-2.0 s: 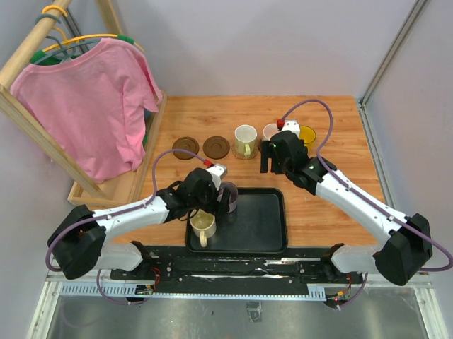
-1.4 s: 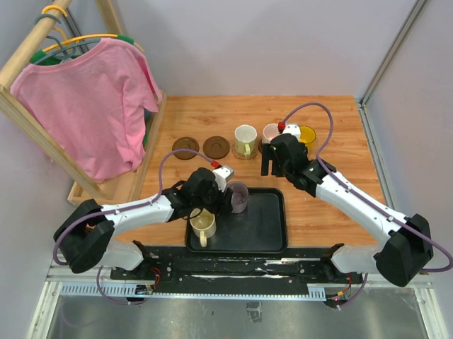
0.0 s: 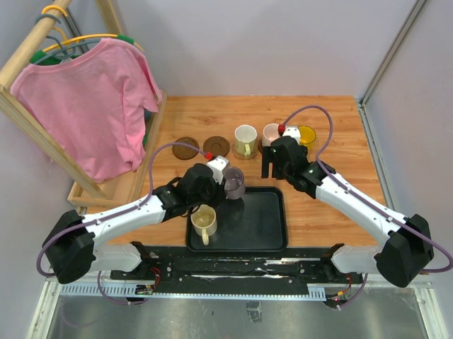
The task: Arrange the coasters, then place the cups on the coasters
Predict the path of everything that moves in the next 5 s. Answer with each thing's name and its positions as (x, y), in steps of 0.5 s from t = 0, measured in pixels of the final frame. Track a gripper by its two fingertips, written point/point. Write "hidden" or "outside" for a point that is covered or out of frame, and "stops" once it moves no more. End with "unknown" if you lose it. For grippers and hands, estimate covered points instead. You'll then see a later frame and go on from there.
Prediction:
purple mug: (233, 184) (220, 158) (212, 140) stops
robot's left gripper: (223, 194)/(226, 195) (210, 165)/(214, 166) (209, 149)/(212, 149) (211, 152)/(214, 152) (212, 151)/(215, 151) (213, 151)/(216, 151) (213, 151)/(216, 151) (210, 150)/(220, 150) (210, 150)/(221, 150) (211, 154)/(222, 153) (203, 154)/(223, 152)
robot's right gripper: (265, 168)/(287, 167) (280, 179)/(304, 179) (287, 176)/(311, 176) (289, 176)/(313, 175) (286, 178)/(310, 177) (284, 178)/(307, 177) (281, 179)/(304, 178) stops

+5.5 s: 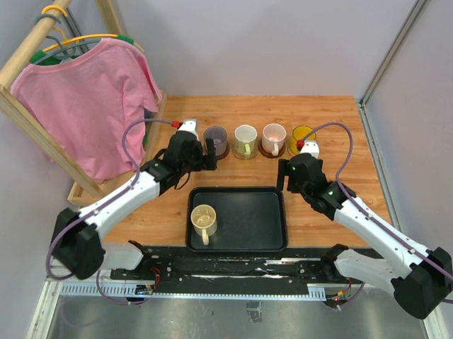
cream mug: (204, 222) (204, 222) (203, 224) (202, 227) (202, 227) (202, 227) (203, 225) (205, 219) (207, 213) (206, 210) (204, 200)
robot's left gripper: (193, 159)/(216, 159) (194, 196)/(217, 200) (195, 225)/(218, 230) (195, 219)/(219, 224) (187, 215)/(212, 217) (185, 228)/(210, 229) (191, 230)/(212, 232) (195, 225)/(212, 229) (200, 225)/(206, 226) (202, 225)/(204, 225) (199, 214)/(202, 214)
robot's right gripper: (280, 178)/(303, 178) (283, 177)/(307, 178) (280, 176)/(304, 178) (277, 179)/(300, 181) (275, 180)/(298, 182) (274, 181)/(297, 182) (274, 182)/(296, 183) stops

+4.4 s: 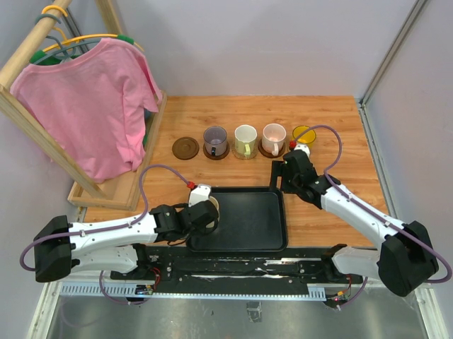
cream mug: (207, 213) (205, 202) (196, 183) (179, 148) (178, 138) (181, 139) stops
robot's left gripper: (202, 225)/(204, 225) (198, 219)/(201, 219) (192, 193)/(194, 193) (177, 163)/(179, 163) (179, 150)/(182, 149) (180, 152)/(182, 152) (182, 151)/(184, 151) (181, 150)/(183, 150) (181, 152)/(183, 151) (181, 151)/(184, 151) (179, 150)/(187, 150)

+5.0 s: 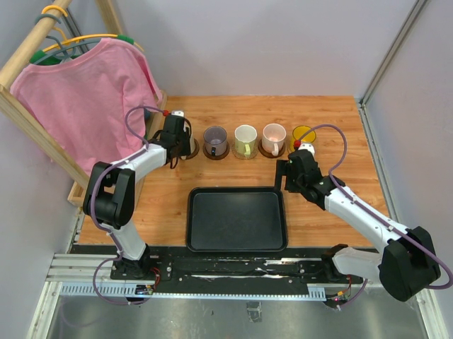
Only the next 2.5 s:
robot's left gripper: (179, 150)/(187, 149) (173, 148)/(189, 147) (169, 152)/(185, 150) (166, 154)/(183, 152) (165, 155)/(182, 153) (158, 148)/(177, 144)
robot's right gripper: (277, 182)/(299, 183) (276, 182)/(298, 183) (276, 182)/(298, 183) (275, 182)/(298, 183) (276, 182)/(298, 184) (300, 171)/(323, 177)

